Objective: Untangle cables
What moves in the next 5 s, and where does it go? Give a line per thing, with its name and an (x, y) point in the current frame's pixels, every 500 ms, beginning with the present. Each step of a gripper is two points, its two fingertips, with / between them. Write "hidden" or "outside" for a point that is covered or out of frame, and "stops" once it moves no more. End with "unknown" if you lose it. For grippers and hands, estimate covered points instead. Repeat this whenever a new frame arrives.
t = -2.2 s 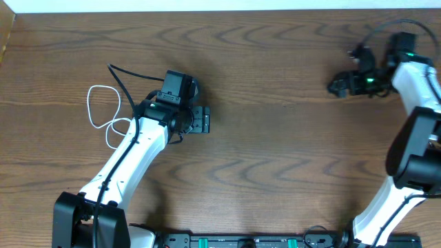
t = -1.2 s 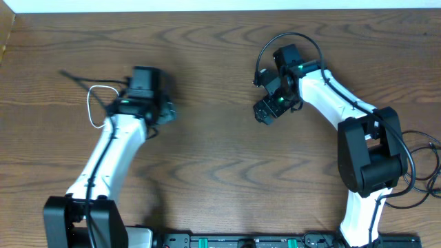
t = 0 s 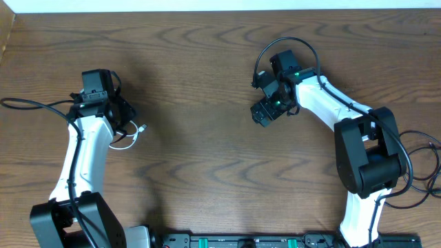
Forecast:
white cable: (114, 121) (114, 121) (122, 118) (165, 112) (220, 115) (237, 124) (229, 128) (226, 129) (224, 132) stops
robot's left gripper: (102, 130)/(123, 112) (111, 130)/(128, 112) (130, 118)/(131, 117) (191, 111)/(192, 110) (252, 136)/(253, 136) (247, 136)/(268, 147) (212, 107)/(242, 118) (143, 115)/(173, 106) (130, 117)/(158, 104) stops
robot's right gripper: (255, 118)/(276, 102) (254, 118)/(276, 102) (259, 116)/(272, 107) (295, 105)/(302, 103) (302, 104)/(312, 103) (297, 104)/(310, 103) (262, 112)/(279, 103) (234, 135)/(247, 115) (227, 144)/(239, 122) (227, 143)/(233, 130) (231, 129)/(231, 129)

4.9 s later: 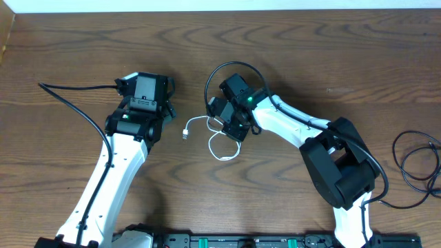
white cable: (218, 134) (256, 111) (340, 96) (422, 108) (427, 114) (425, 119) (426, 125) (427, 130) (424, 128) (421, 128) (420, 137)
robot's right gripper: (230, 130)/(230, 130) (266, 107)/(266, 107) (356, 97)/(357, 97) outside (428, 119)/(439, 128) outside (434, 95)/outside (407, 106)/(415, 131) (422, 85)/(405, 107) (414, 91)/(398, 119) (411, 106)/(401, 138)

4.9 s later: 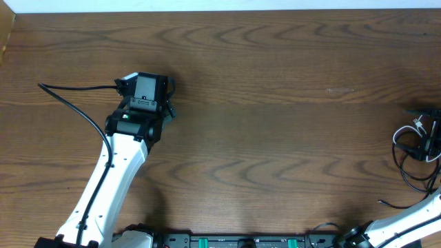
robot's right gripper: (407, 112)/(399, 143) (415, 94)/(401, 122) (410, 87)/(395, 115) (408, 80)/(390, 111) (381, 76)/(374, 104) (337, 105)/(361, 123) (359, 119)/(393, 127) (354, 118)/(386, 120) (361, 122)/(394, 125) (391, 132)/(424, 142) (374, 122)/(403, 130)

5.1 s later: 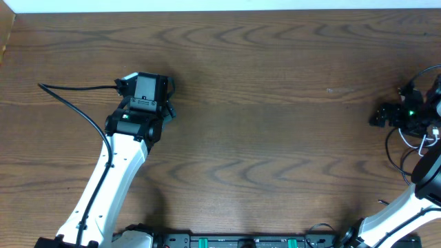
white cable: (420, 136) (420, 133) (424, 130) (421, 129) (413, 127) (405, 123) stops
robot's right gripper: (372, 121)/(401, 130) (381, 130)/(411, 140) (379, 131)/(414, 139) (362, 128)/(393, 138) (344, 96)/(359, 114) (348, 81)/(351, 113) (350, 73)/(355, 102) (319, 79)/(336, 96) (276, 96)/(305, 95) (252, 100)/(280, 92) (249, 100)/(278, 92)

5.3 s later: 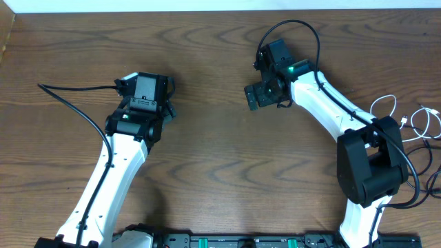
robot's left gripper: (130, 117)/(158, 104) (131, 116)/(160, 102) (145, 113)/(172, 99) (147, 128)/(173, 121) (150, 136)/(179, 136) (145, 140)/(174, 141) (137, 140)/(167, 140) (133, 141)/(163, 139) (145, 139)/(175, 143) (148, 139)/(178, 144) (148, 137)/(179, 144)

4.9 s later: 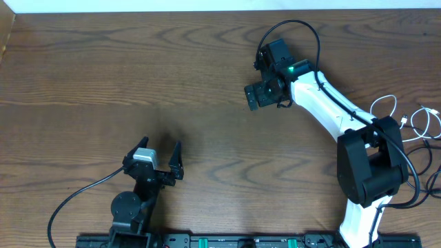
robot's right gripper: (249, 100)/(278, 92) (249, 100)/(278, 92) (249, 100)/(278, 92) (249, 100)/(278, 92) (255, 90)/(287, 82) (271, 81)/(308, 74) (285, 120)/(319, 114) (310, 135)/(345, 133) (321, 139)/(357, 138) (325, 139)/(364, 137) (329, 138)/(368, 137)

